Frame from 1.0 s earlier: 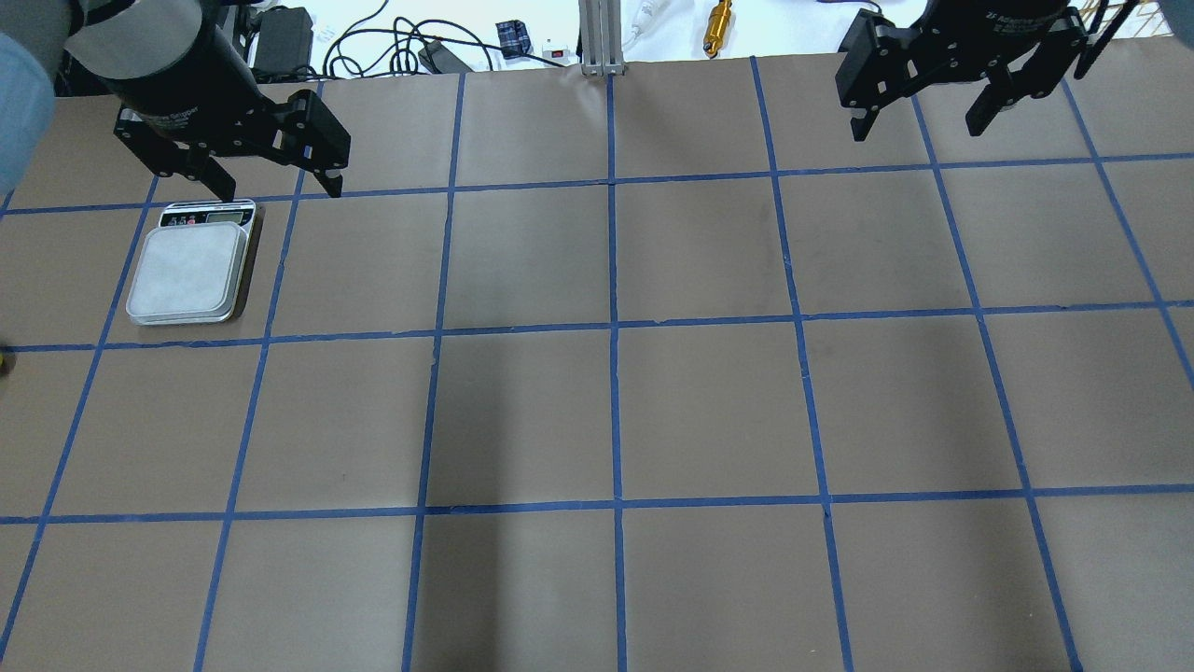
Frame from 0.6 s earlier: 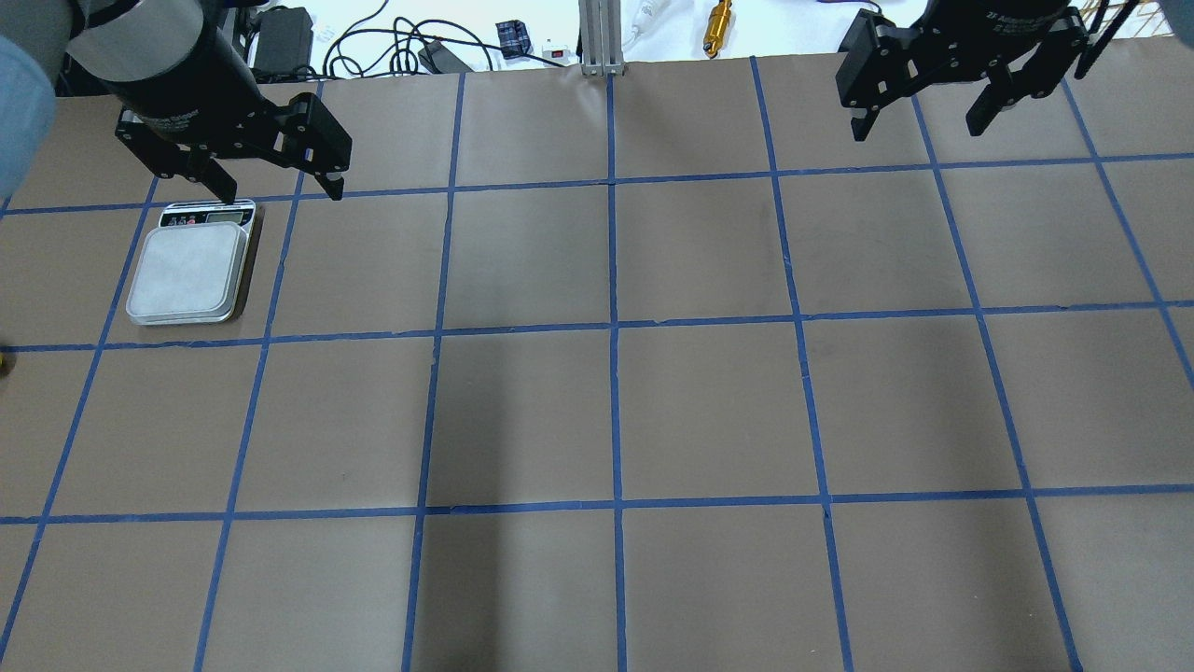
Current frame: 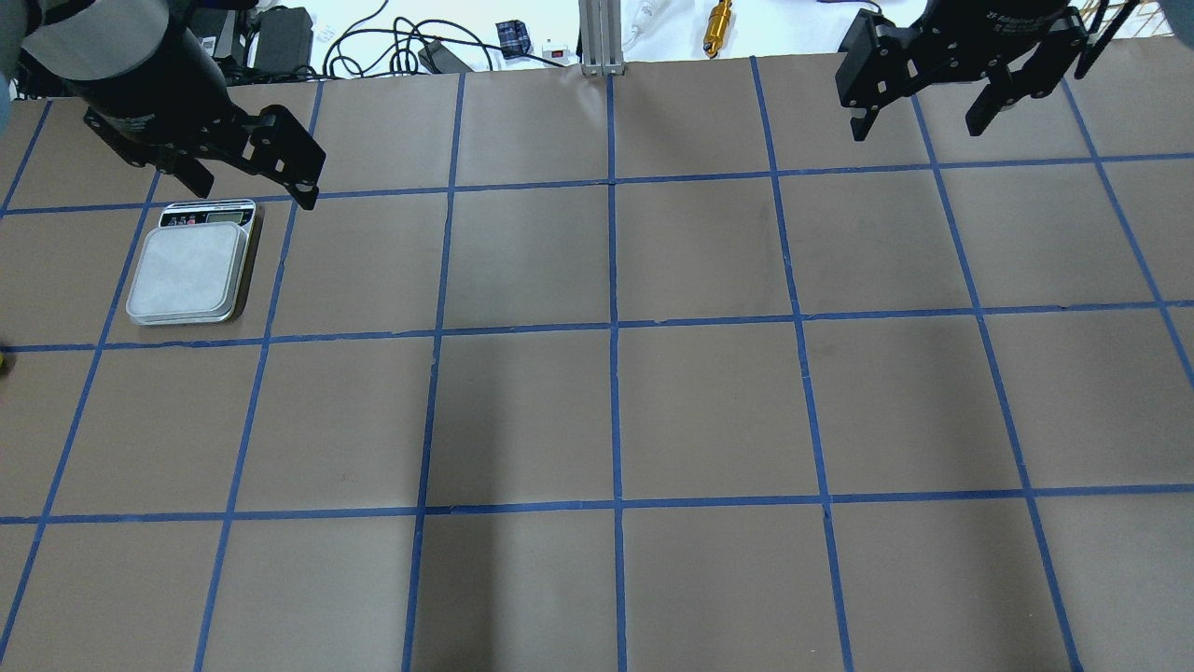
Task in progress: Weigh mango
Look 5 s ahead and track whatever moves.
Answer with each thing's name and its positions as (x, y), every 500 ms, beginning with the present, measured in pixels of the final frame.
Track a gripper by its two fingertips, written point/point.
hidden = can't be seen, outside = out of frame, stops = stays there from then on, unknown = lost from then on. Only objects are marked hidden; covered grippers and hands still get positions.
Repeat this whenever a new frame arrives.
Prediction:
robot's left gripper: (210, 193)/(309, 208) (75, 192)/(155, 231) outside outside outside outside outside outside outside outside outside

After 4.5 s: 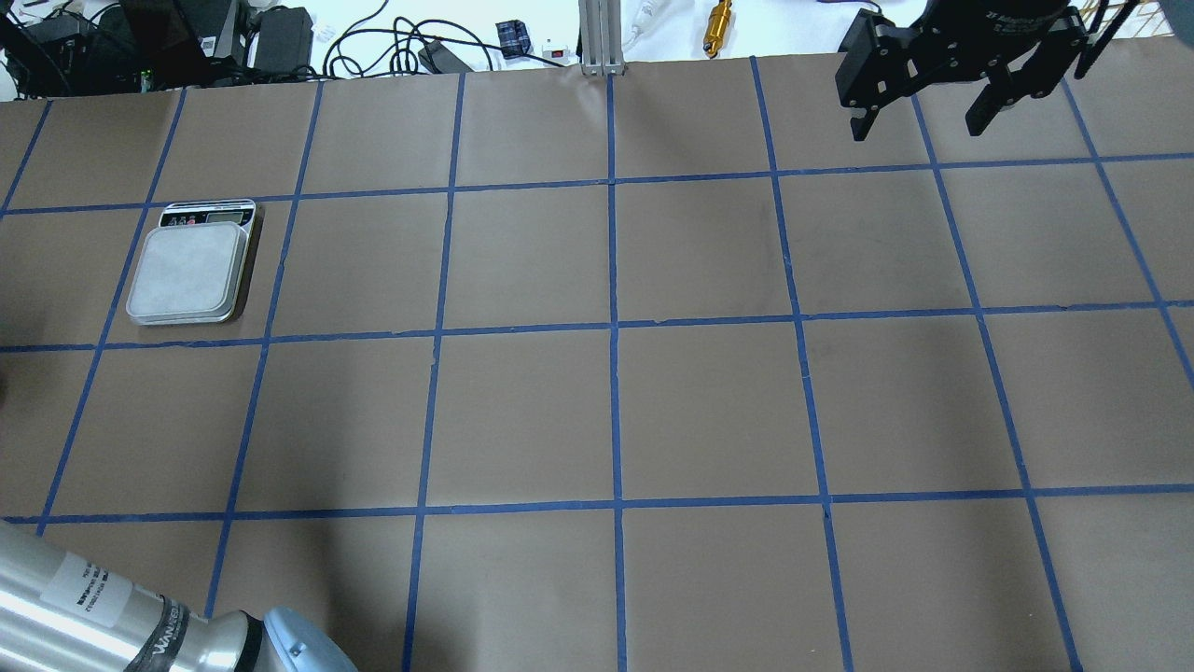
red-yellow mango: hidden hidden hidden (132, 245) (164, 250) stops
robot's left gripper: outside outside (87, 249)/(68, 289) (159, 244)/(146, 282) (185, 251)/(174, 289) (198, 245)/(186, 290) (162, 221)/(147, 279) (55, 212)/(39, 278) outside outside/(47, 258) (162, 209)/(247, 231)

